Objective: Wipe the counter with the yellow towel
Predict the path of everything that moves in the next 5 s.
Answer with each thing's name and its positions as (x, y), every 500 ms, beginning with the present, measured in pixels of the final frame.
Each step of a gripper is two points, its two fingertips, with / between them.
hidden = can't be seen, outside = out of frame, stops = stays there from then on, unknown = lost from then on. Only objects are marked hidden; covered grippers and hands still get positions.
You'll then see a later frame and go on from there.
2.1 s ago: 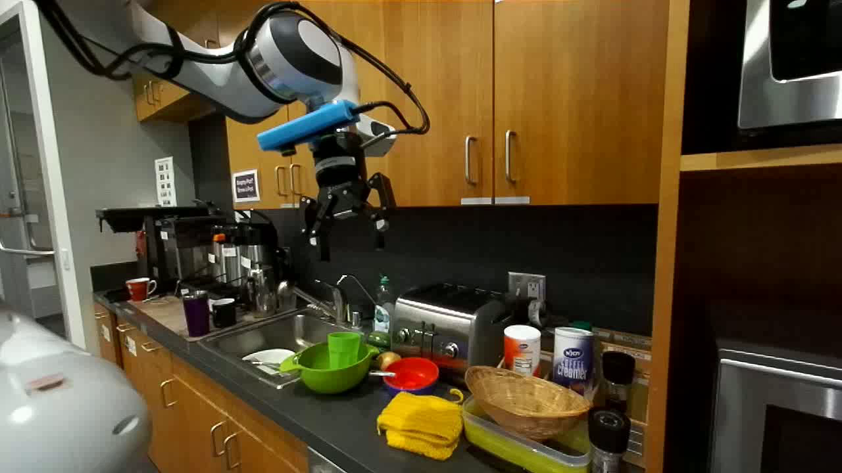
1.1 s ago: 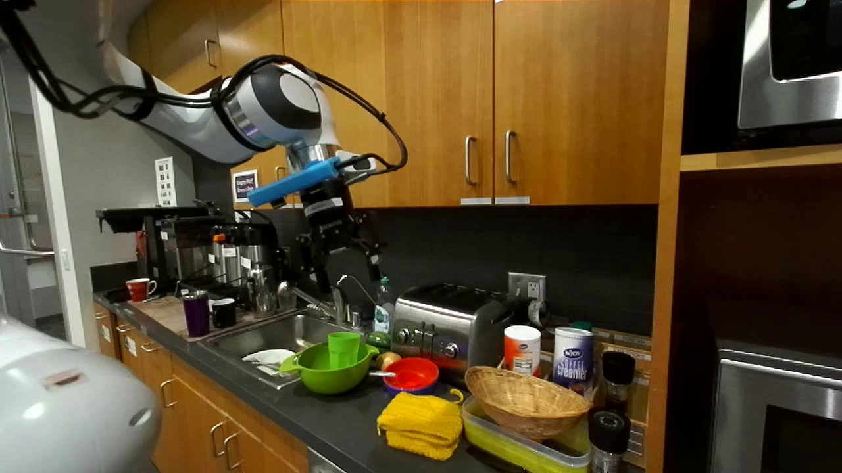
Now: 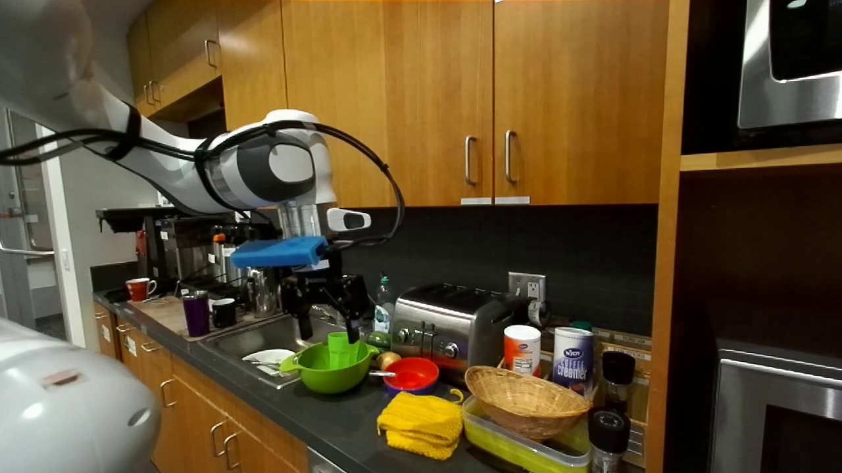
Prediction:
gripper: (355, 341)/(311, 338) (376, 318)/(333, 317) (395, 325)/(355, 319) (394, 360)/(356, 348) (395, 393)/(356, 378) (396, 396)/(357, 381) (406, 397)/(368, 380) (416, 403)/(379, 382) (418, 414)/(381, 394) (424, 413)/(385, 403) (424, 407)/(385, 403)

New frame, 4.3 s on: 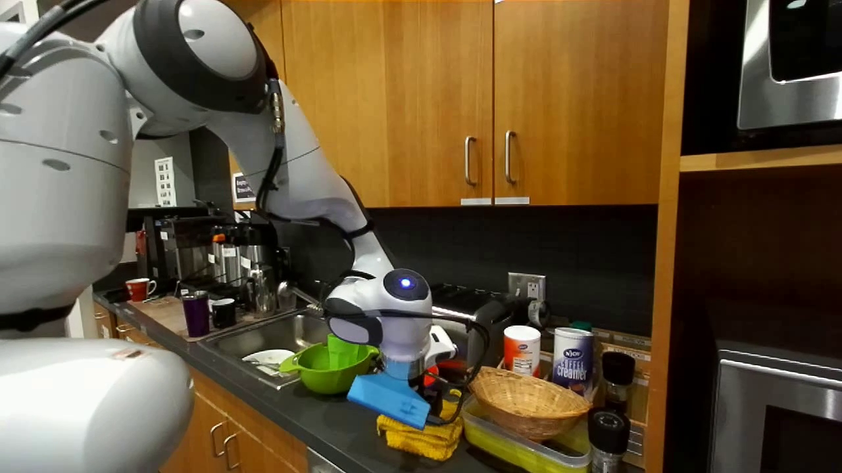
yellow towel: (421, 423) (421, 423) (421, 423) (421, 424) (421, 424) (421, 425) (421, 425) (421, 424) (417, 424) (413, 423) (398, 423)
gripper: (423, 419)/(385, 404) (421, 407)/(382, 401) (435, 407)/(396, 405) (439, 415)/(399, 412) (429, 421)/(389, 413) (439, 426)/(399, 417) (437, 434)/(398, 422) (435, 432)/(403, 422) (426, 427)/(415, 424) (420, 428)/(413, 425) (399, 434)/(391, 431)

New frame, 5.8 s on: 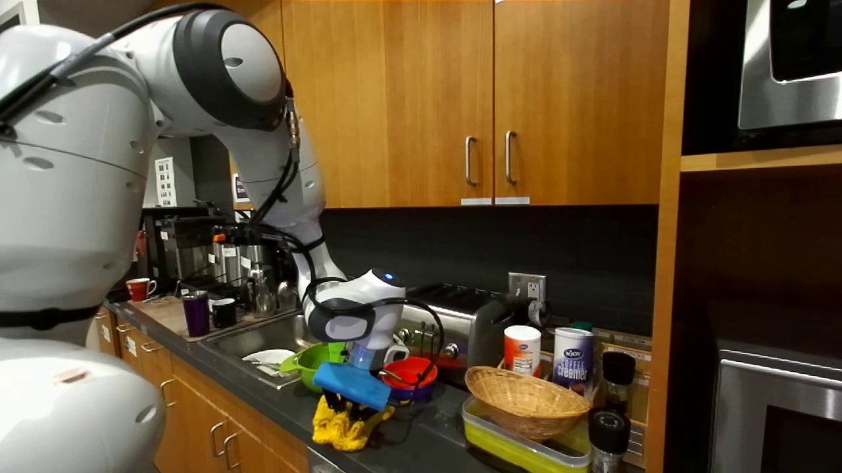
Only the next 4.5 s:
yellow towel: (349, 420) (360, 424) (391, 438) (406, 446) (395, 439) (369, 425) (361, 420) (377, 427) (397, 437) (408, 443)
gripper: (347, 429)/(340, 426) (359, 432)/(352, 428) (390, 443)/(383, 439) (410, 456)/(403, 452) (395, 446)/(388, 442) (366, 429)/(359, 426) (357, 425)/(350, 422) (378, 433)/(371, 429) (403, 449)/(396, 444) (406, 452)/(399, 447)

